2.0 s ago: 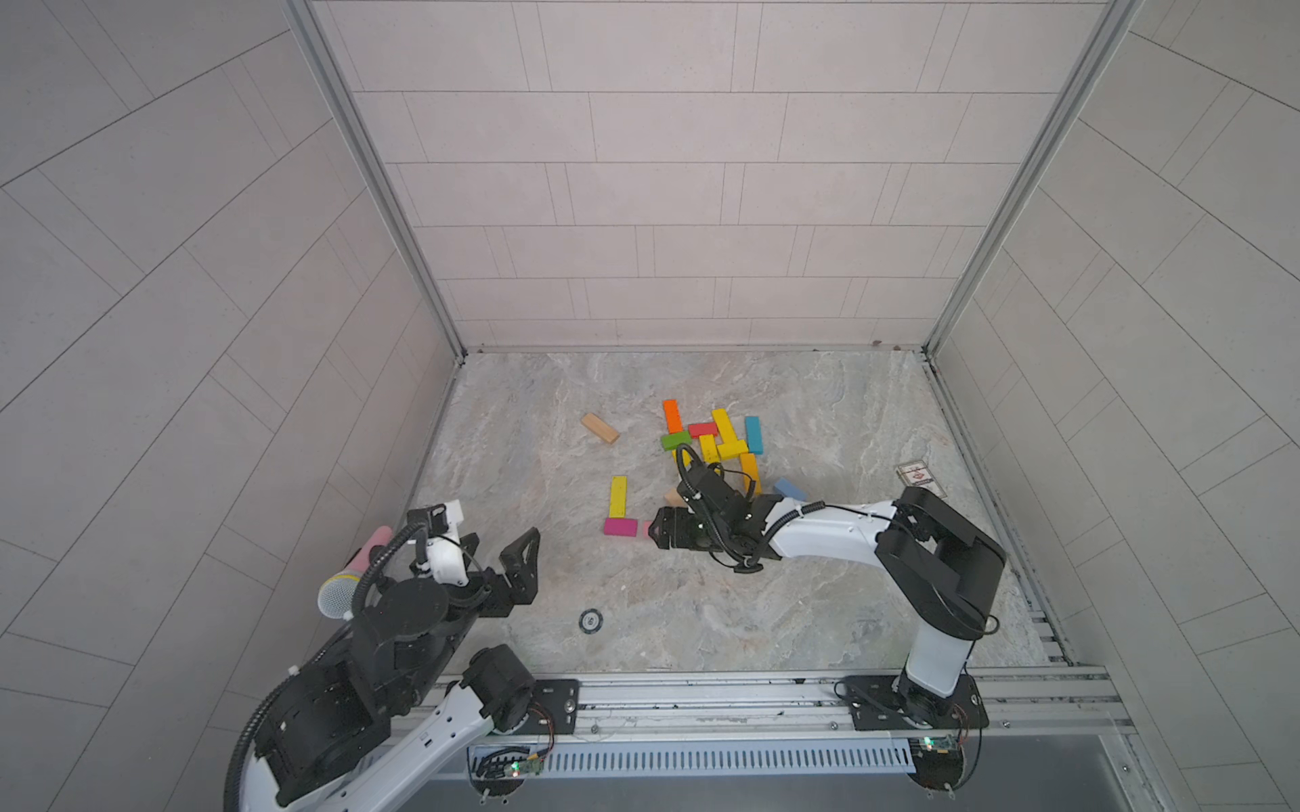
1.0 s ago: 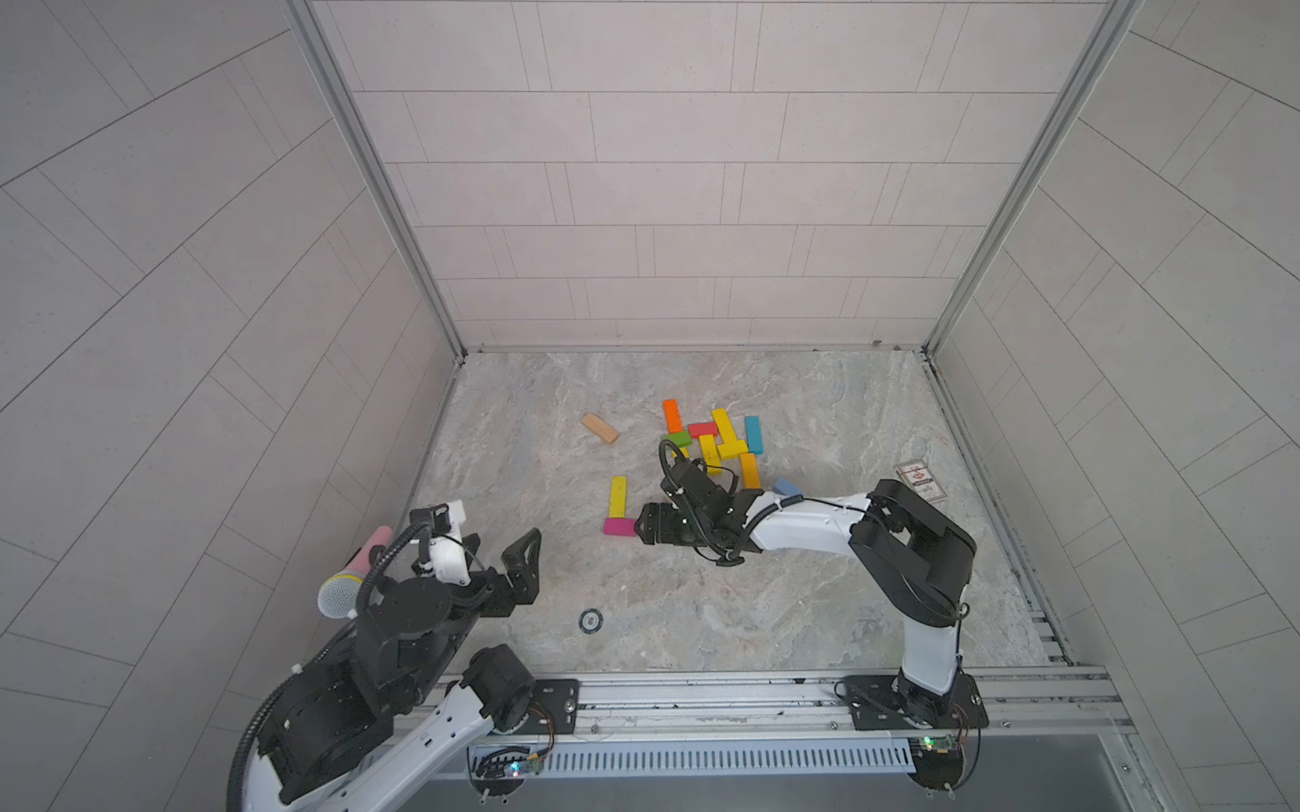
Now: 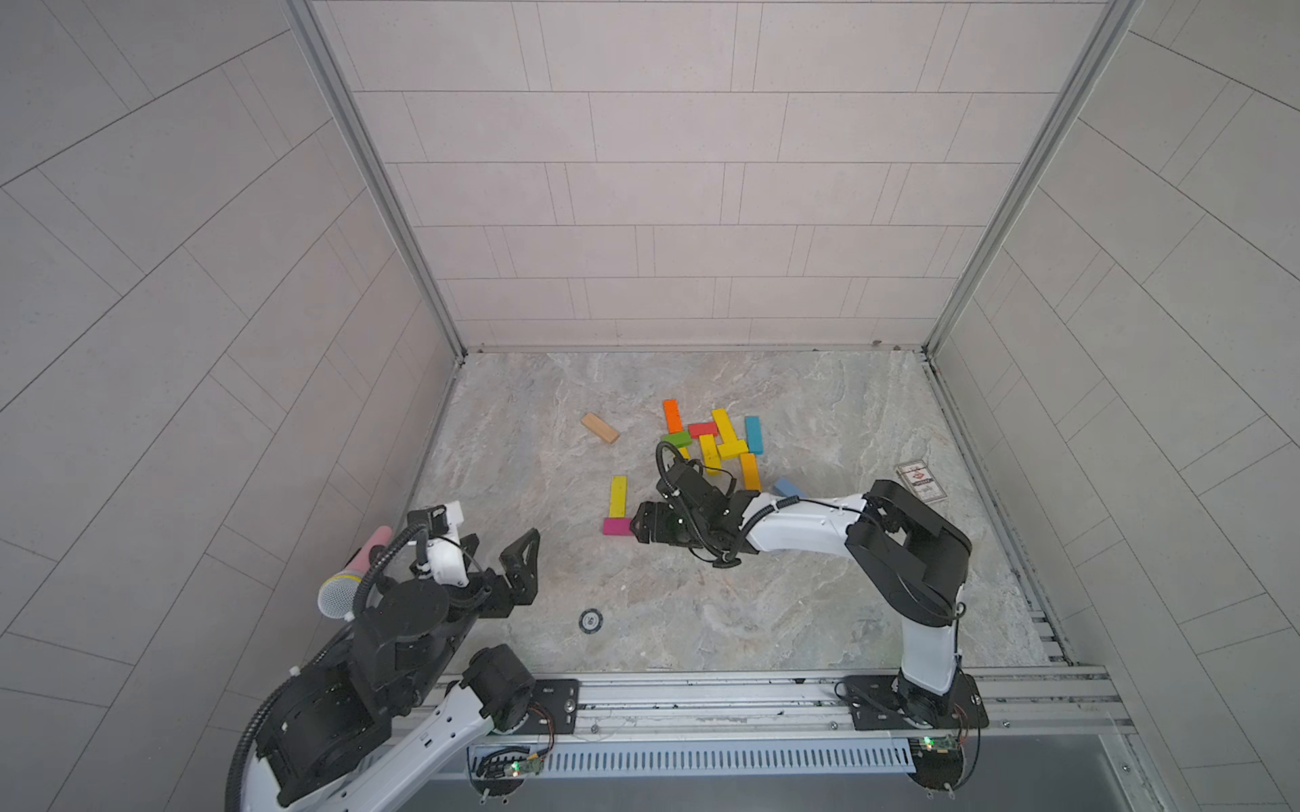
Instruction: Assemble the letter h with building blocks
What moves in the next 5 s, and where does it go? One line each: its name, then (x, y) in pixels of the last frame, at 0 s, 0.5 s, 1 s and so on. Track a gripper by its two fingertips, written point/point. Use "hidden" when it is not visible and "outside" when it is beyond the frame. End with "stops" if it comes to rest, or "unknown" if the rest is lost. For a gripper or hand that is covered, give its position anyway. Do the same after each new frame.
left gripper: (475, 534)/(536, 530) (494, 530)/(552, 526) (573, 484)/(610, 486) (609, 428)/(638, 438) (601, 435)/(631, 436) (593, 443)/(624, 434) (593, 501)/(625, 498) (593, 560)/(626, 562) (588, 598)/(620, 600) (596, 596)/(629, 598) (599, 588)/(631, 590)
right gripper: (634, 518)/(636, 540) (664, 489)/(676, 518) (703, 521)/(717, 551) (731, 556)/(747, 587) (735, 553)/(752, 585) (739, 550)/(756, 583) (741, 549)/(759, 583) (743, 548)/(762, 583) (749, 543)/(767, 577) (755, 535)/(773, 570) (757, 534)/(775, 569)

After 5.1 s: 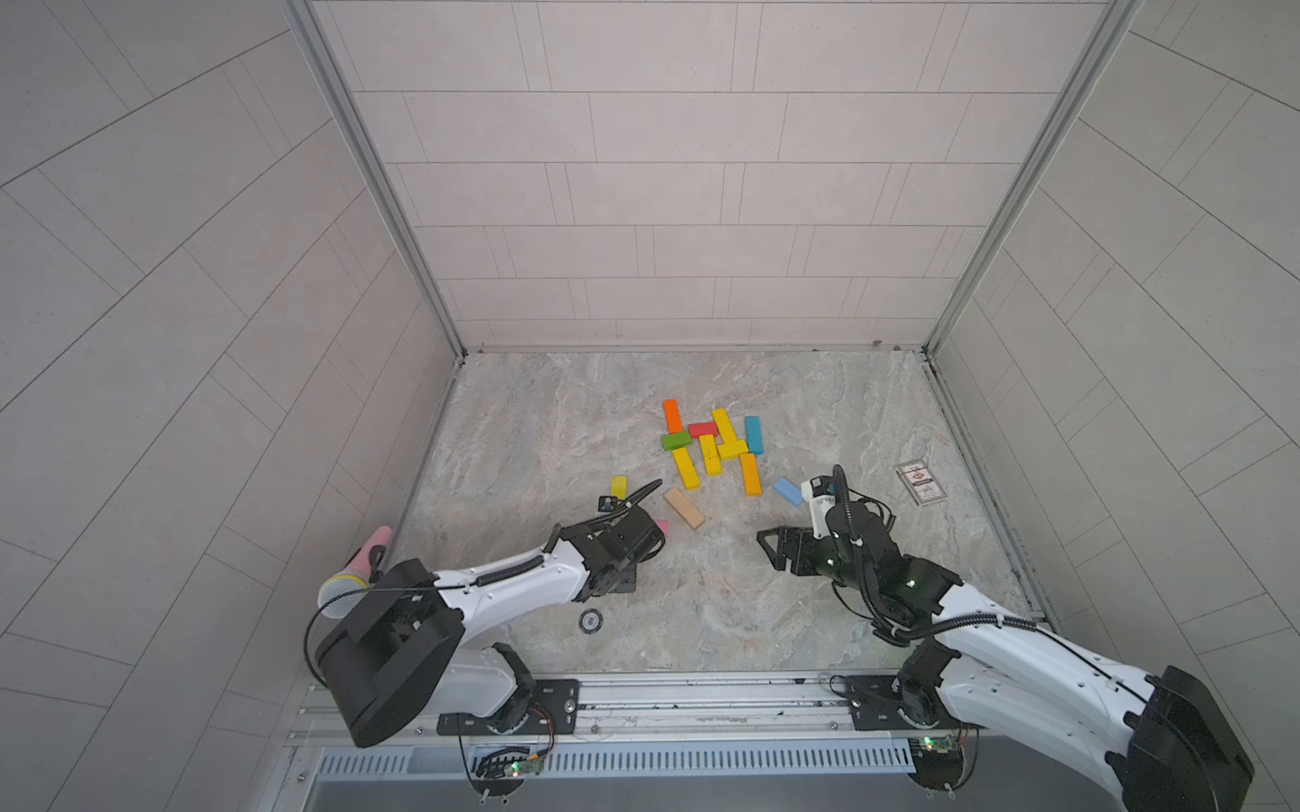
left gripper: (599, 587)/(632, 589) (601, 581)/(634, 583) (600, 578)/(634, 580) (577, 544)/(617, 542) (532, 505)/(581, 500) (500, 524)/(555, 522) (491, 526)/(549, 523) (485, 526)/(546, 524) stops
right gripper: (758, 534)/(776, 568) (758, 534)/(776, 568) (759, 534)/(776, 568) (731, 554)/(752, 586) (667, 586)/(692, 614) (609, 591)/(630, 617) (605, 548)/(622, 572) (622, 525)/(636, 549) (650, 537)/(663, 562) (643, 547)/(659, 570) (625, 552)/(643, 572)

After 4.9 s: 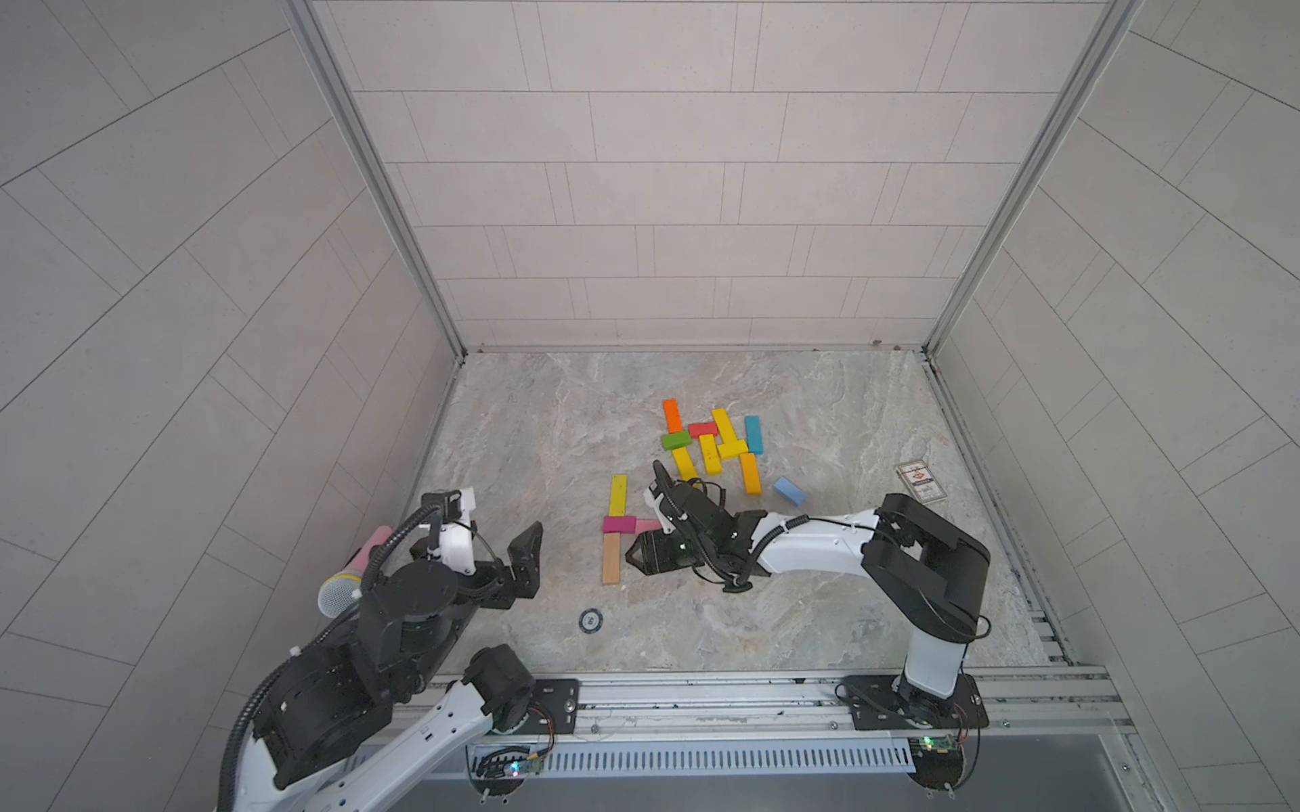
right gripper: (626, 552)/(644, 572) (624, 550)/(642, 570) (625, 549)/(642, 568) (624, 543)/(640, 563) (624, 541)/(640, 559) (644, 523)/(658, 545) (670, 502)/(681, 528) (679, 496)/(691, 524) (677, 500)/(691, 527) (686, 504)/(698, 531) (678, 530)/(691, 556)

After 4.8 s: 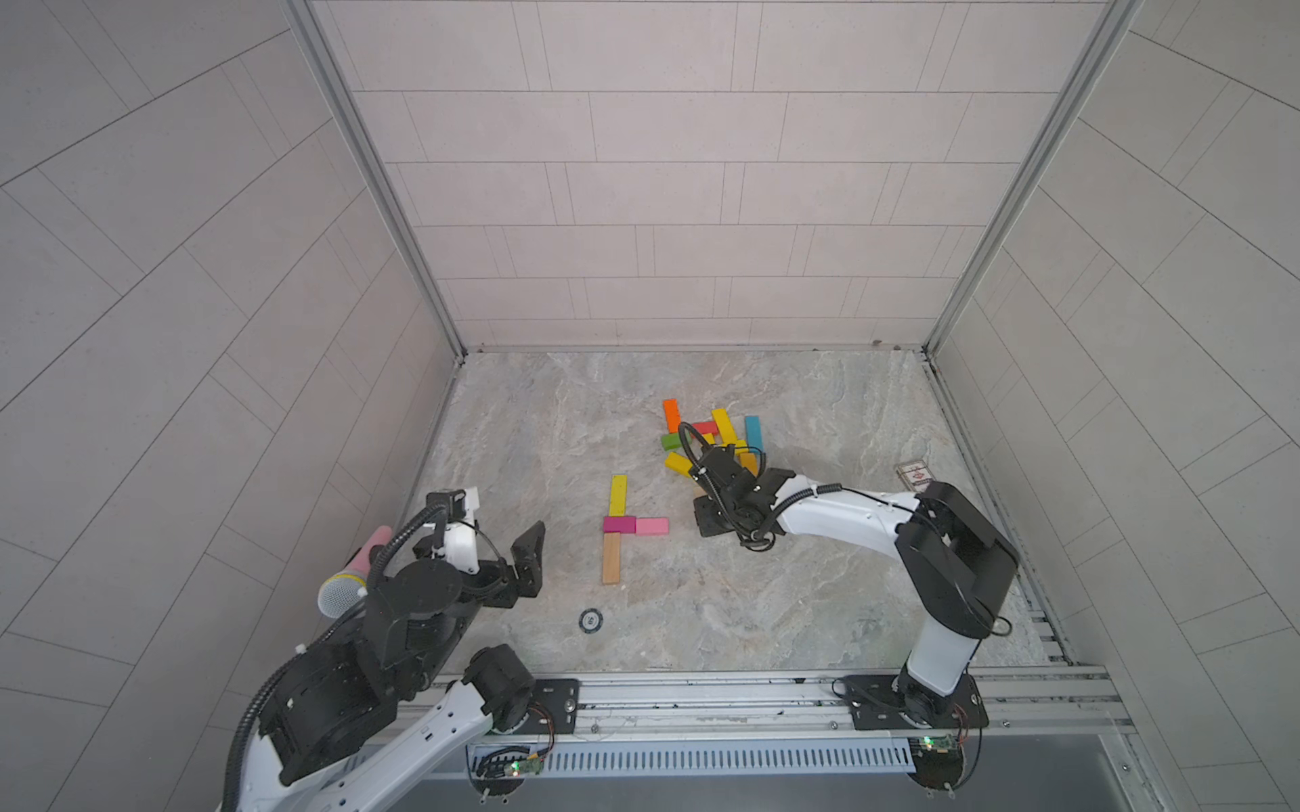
left gripper: (483, 524)/(544, 522) (466, 521)/(531, 520) (446, 518)/(513, 518) (434, 518)/(501, 518) stops
right gripper: (695, 507)/(705, 534) (654, 564)/(670, 589) (634, 584)/(652, 608) (633, 581)/(654, 600) (636, 582)/(662, 590) (638, 583)/(668, 583) (638, 581)/(668, 581) (638, 581)/(668, 581) (638, 579)/(668, 579) (633, 569)/(668, 571) (630, 563)/(668, 567)

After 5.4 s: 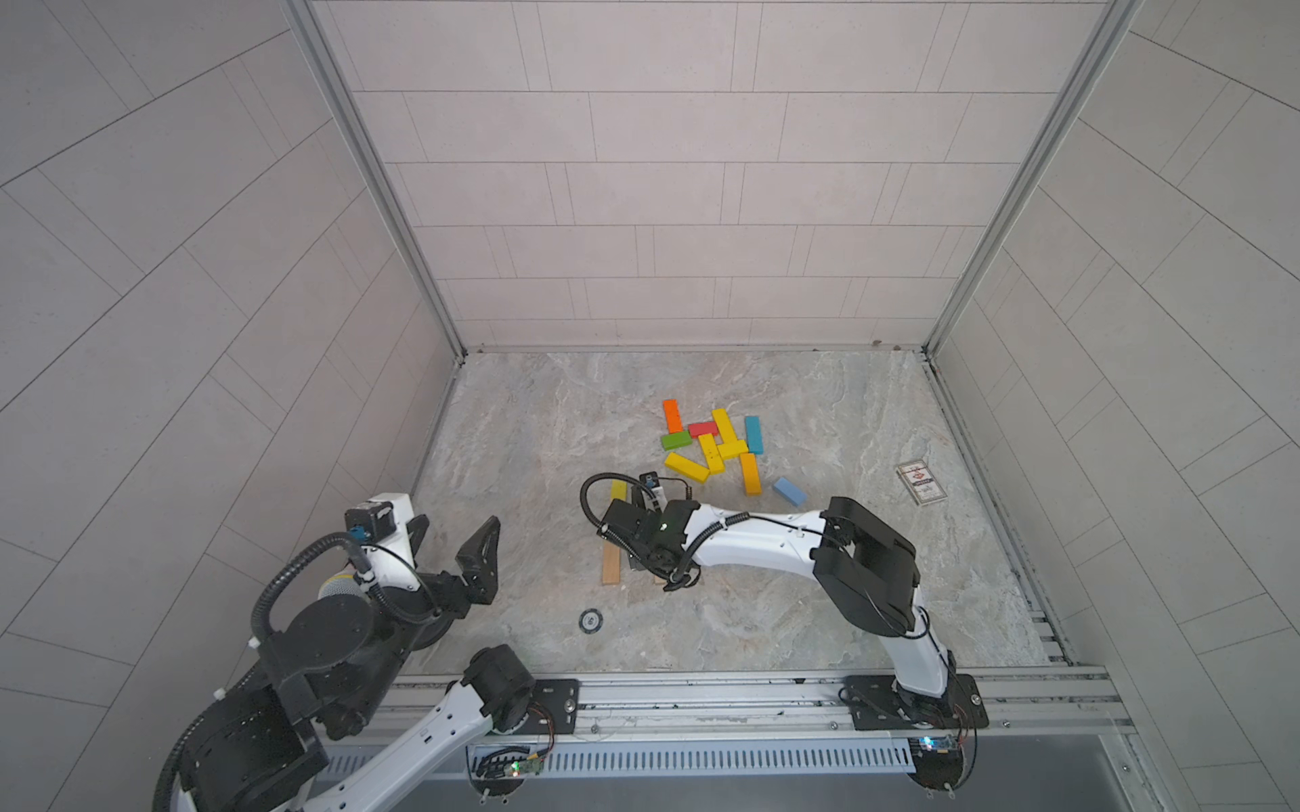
left gripper: (429, 516)/(498, 516) (519, 507)/(572, 504) (581, 499)/(624, 494) (625, 491)/(662, 486) (670, 484)/(700, 478) (683, 480)/(712, 474) (680, 479)/(711, 473) (681, 487)/(714, 485) (682, 503)/(716, 500) (681, 513)/(716, 509) (680, 514)/(716, 509)
right gripper: (632, 566)/(666, 570) (707, 516)/(723, 543) (744, 505)/(754, 542) (756, 522)/(769, 560) (768, 538)/(783, 577) (774, 544)/(790, 583) (778, 544)/(794, 585) stops

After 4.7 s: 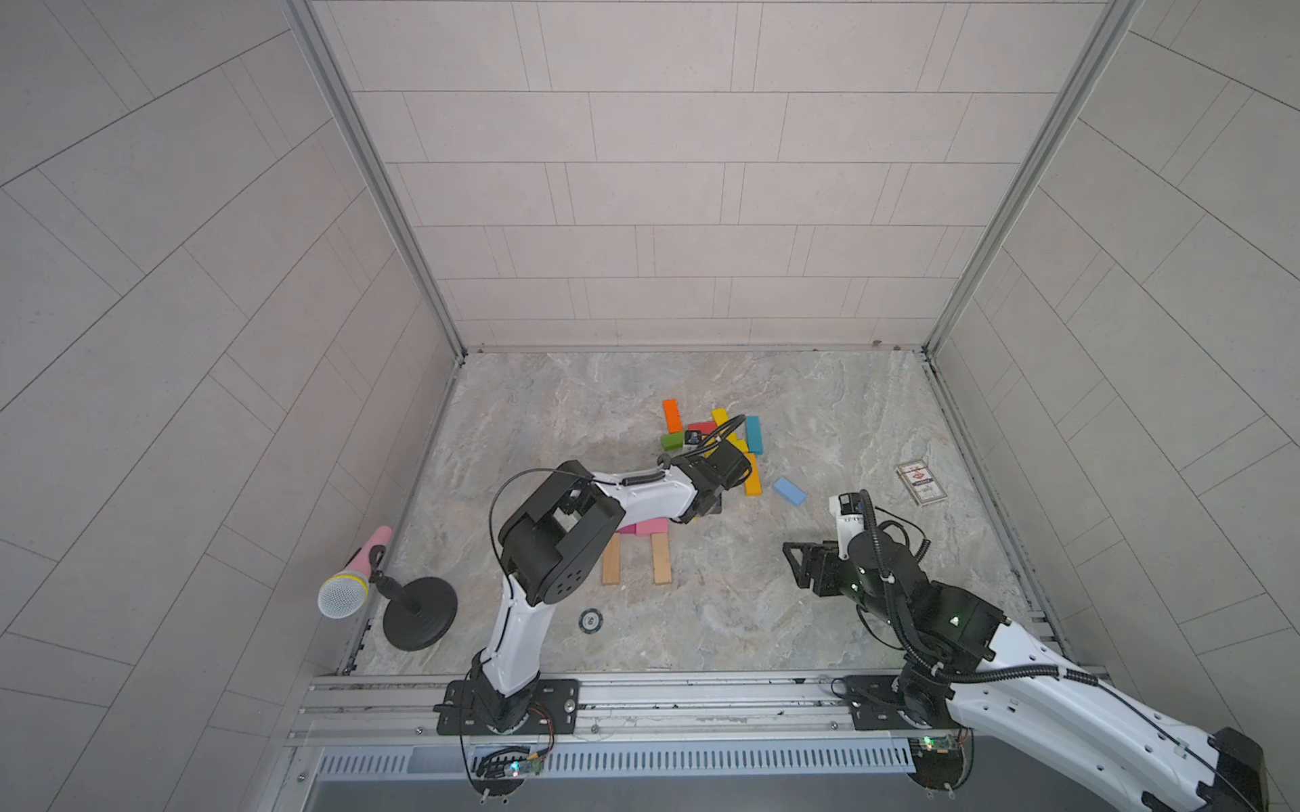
left gripper: (680, 516)/(715, 512) (680, 514)/(717, 507) (675, 484)/(709, 482) (670, 454)/(701, 457) (662, 461)/(695, 465) (671, 456)/(702, 459) (677, 453)/(707, 455) (678, 460)/(709, 462) (696, 524)/(728, 523) (701, 562)/(733, 560) (701, 564)/(733, 562)

